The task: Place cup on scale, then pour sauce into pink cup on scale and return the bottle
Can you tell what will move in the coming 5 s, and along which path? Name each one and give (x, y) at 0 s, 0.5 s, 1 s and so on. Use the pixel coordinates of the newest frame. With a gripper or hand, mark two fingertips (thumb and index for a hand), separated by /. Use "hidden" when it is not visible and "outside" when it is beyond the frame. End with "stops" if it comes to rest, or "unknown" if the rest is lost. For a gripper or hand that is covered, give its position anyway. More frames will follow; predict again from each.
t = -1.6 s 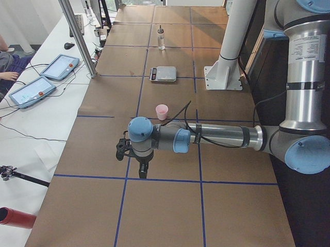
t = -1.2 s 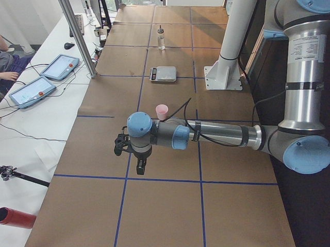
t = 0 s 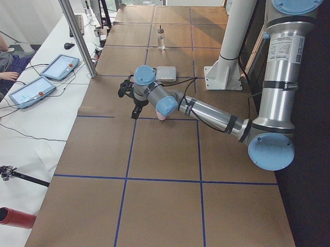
pink cup: (162, 112) (162, 112) (162, 112) (162, 112) (162, 112) (162, 112) (161, 110) (160, 104) (160, 87) (160, 70) (161, 63)
green-handled reacher stick: (7, 36) hidden hidden hidden (4, 27) (5, 33) (4, 34) (2, 20) (3, 29) (4, 38) (4, 39)
robot's left gripper: (137, 117)/(144, 104) (140, 115)/(144, 101) (148, 114)/(149, 101) (159, 119)/(160, 107) (162, 121)/(163, 109) (163, 121)/(163, 109) (163, 118)/(163, 113) (162, 109)/(162, 108) (156, 82)/(156, 82) (162, 63)/(162, 63) (165, 67)/(165, 67)

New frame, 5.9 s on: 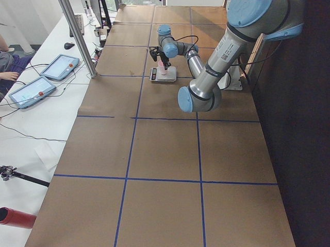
green-handled reacher stick: (3, 24) (2, 26) (3, 30) (5, 39) (10, 35) (15, 31) (14, 34) (12, 37) (11, 39) stops
robot's left gripper: (167, 70)/(166, 68) (169, 70)/(166, 63) (167, 64)/(163, 54) (158, 65)/(154, 55) (149, 70)/(147, 59) (147, 76)/(145, 65) (138, 92)/(140, 81) (137, 96)/(138, 85) stops
robot's right gripper: (161, 1)/outside (161, 0)/outside outside (168, 7)/(169, 3) (171, 17)/(172, 13) (172, 29)/(172, 25) (170, 36)/(170, 31) (168, 41)/(168, 35) (167, 43)/(166, 36) (163, 43)/(163, 36) (162, 43)/(162, 36)

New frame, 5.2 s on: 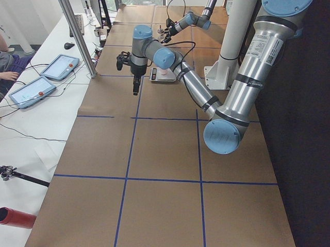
clear glass sauce bottle: (161, 39) (159, 37) (158, 37) (157, 36) (156, 33) (155, 32) (156, 33) (157, 35) (158, 36) (158, 38) (158, 39)
green-handled reacher stick: (8, 39) (9, 37) (16, 30) (13, 32) (24, 26) (40, 21) (49, 25) (58, 29) (59, 30) stops
hand on the left: (17, 74)/(19, 77) (17, 74)/(19, 77) (17, 73)/(19, 77) (19, 66)/(22, 69) (25, 50)/(30, 52) (37, 38)/(42, 39) (44, 39)/(48, 41) (51, 40)/(55, 42) (42, 48)/(46, 51) (29, 59)/(32, 62) (16, 69)/(19, 73)
hand on the right: (11, 48)/(14, 50) (11, 48)/(14, 50) (11, 48)/(14, 50) (15, 46)/(19, 47) (25, 39)/(30, 40) (39, 30)/(44, 32) (46, 29)/(51, 30) (53, 27)/(58, 28) (62, 24)/(67, 24) (72, 20)/(77, 20) (82, 16)/(87, 16)
robot's left gripper: (135, 95)/(137, 84) (136, 95)/(137, 83) (136, 94)/(137, 83) (136, 94)/(137, 82) (135, 94)/(137, 82) (131, 107)/(137, 96) (127, 126)/(136, 115) (117, 153)/(131, 142) (118, 163)/(133, 152) (118, 169)/(132, 157) (118, 170)/(132, 158)
robot's right gripper: (162, 43)/(161, 36) (159, 45)/(159, 38) (158, 44)/(158, 38) (157, 43)/(157, 38) (156, 38)/(155, 33) (154, 38)/(152, 32) (155, 38)/(152, 31) (156, 39)/(153, 31) (157, 42)/(155, 34) (156, 42)/(154, 35) (155, 40)/(153, 34)

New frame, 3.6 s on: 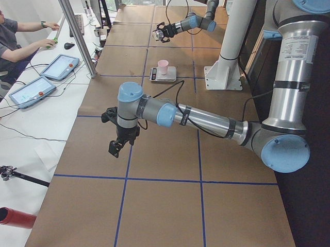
clear glass sauce bottle: (157, 35) (158, 36) (158, 38) (158, 39) (157, 37) (156, 37) (156, 40) (157, 43) (158, 43) (160, 38) (162, 35)
hand on the left: (52, 40)/(56, 42) (39, 50)/(43, 53) (26, 61)/(30, 64) (15, 70)/(18, 74) (15, 70)/(18, 74) (14, 69)/(17, 73) (13, 68)/(16, 71) (12, 66)/(15, 70) (11, 66)/(15, 68) (13, 67)/(17, 68) (10, 66)/(15, 67)
hand on the right: (55, 27)/(59, 27) (64, 23)/(69, 23) (74, 19)/(79, 19) (82, 16)/(88, 15) (82, 16)/(87, 16) (81, 16)/(87, 16) outside outside (60, 11)/(64, 10) (50, 32)/(53, 31) (46, 38)/(49, 37)
robot's left gripper: (117, 156)/(131, 145) (118, 165)/(133, 153) (118, 169)/(132, 158) (118, 170)/(132, 158) (118, 170)/(132, 158) (118, 169)/(132, 157) (117, 168)/(132, 156) stops
robot's right gripper: (156, 40)/(153, 32) (157, 42)/(155, 35) (156, 41)/(154, 35) (155, 39)/(153, 34) (153, 36)/(151, 32) (153, 38)/(150, 32) (153, 43)/(151, 36) (154, 46)/(152, 39) (156, 48)/(154, 40) (159, 44)/(157, 37) (161, 38)/(160, 33)

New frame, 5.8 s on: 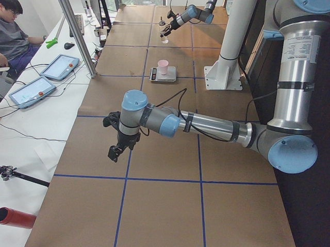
clear glass sauce bottle: (163, 31) (161, 32) (160, 33) (159, 35) stops
hand on the left: (5, 64)/(8, 65) (29, 52)/(32, 53) (39, 47)/(43, 47) (40, 45)/(44, 46) (41, 44)/(44, 45) (41, 43)/(45, 44) (41, 44)/(44, 45) (40, 46)/(43, 48) (38, 49)/(41, 50) (37, 51)/(40, 52) (36, 53)/(38, 54)
hand on the right: (44, 40)/(47, 38) (46, 38)/(49, 37) (46, 37)/(49, 36) (47, 36)/(50, 35) (49, 34)/(52, 33) (50, 33)/(53, 31) (51, 32)/(54, 30) (52, 31)/(54, 30) (52, 31)/(55, 29) (51, 32)/(53, 31) (48, 35)/(51, 34)
robot's right gripper: (161, 36)/(162, 32) (158, 36)/(160, 32) (157, 38)/(158, 34) (156, 39)/(158, 35) (156, 40)/(158, 35) (157, 40)/(158, 36) (157, 41)/(158, 36) (157, 41)/(159, 36) (158, 43)/(160, 37) (161, 42)/(163, 36) (166, 40)/(168, 35)

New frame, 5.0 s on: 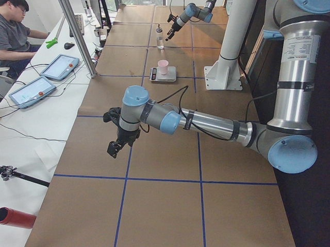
green-handled reacher stick: (58, 32) (58, 32) (58, 32) (58, 32) (58, 32) (58, 32) (53, 30) (43, 25) (33, 23) (22, 29) (12, 36)
hand on the left: (36, 53)/(38, 55) (29, 58)/(32, 60) (23, 64)/(26, 66) (23, 62)/(27, 65) (24, 61)/(28, 63) (29, 51)/(33, 53) (32, 44)/(37, 46) (31, 44)/(35, 46) (29, 44)/(34, 45) (25, 43)/(30, 45) (20, 43)/(25, 45)
hand on the right: (48, 35)/(51, 34) (44, 41)/(47, 41) (41, 46)/(43, 47) (38, 48)/(40, 50) (35, 51)/(37, 53) stops
robot's left gripper: (114, 156)/(130, 146) (114, 156)/(130, 146) (114, 155)/(129, 145) (114, 155)/(130, 145) (117, 155)/(132, 145) (127, 164)/(141, 151) (137, 183)/(147, 166) (141, 183)/(149, 164) (140, 182)/(149, 164) (140, 182)/(149, 164) (141, 180)/(145, 161)
robot's right gripper: (167, 40)/(168, 35) (173, 35)/(174, 30) (172, 25)/(174, 20) (170, 12)/(170, 8) (167, 4)/outside (166, 4)/outside (167, 8)/(165, 4) (165, 6)/(164, 3) stops

